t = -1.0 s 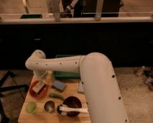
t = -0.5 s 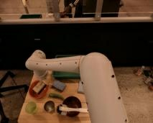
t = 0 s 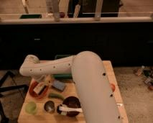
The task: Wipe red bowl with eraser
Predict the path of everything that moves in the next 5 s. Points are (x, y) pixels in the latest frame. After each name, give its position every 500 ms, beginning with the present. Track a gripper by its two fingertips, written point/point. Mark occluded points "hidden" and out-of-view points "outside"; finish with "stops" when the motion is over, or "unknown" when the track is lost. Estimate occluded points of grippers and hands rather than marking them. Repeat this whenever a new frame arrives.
whiteboard eraser: (40, 88) (40, 89) (39, 88) (34, 89) (41, 89) (39, 88) (37, 88) (37, 89) (42, 89) (41, 90) (39, 90)
robot's right gripper: (44, 83)/(43, 83) (44, 84)/(44, 84) (43, 83)/(43, 83) (37, 83)/(36, 83) (43, 85)/(43, 84) (45, 84)/(44, 83) (38, 82)/(37, 82) (40, 84)/(39, 84) (45, 85)/(44, 85) (43, 84)/(42, 84) (40, 86)/(39, 85)

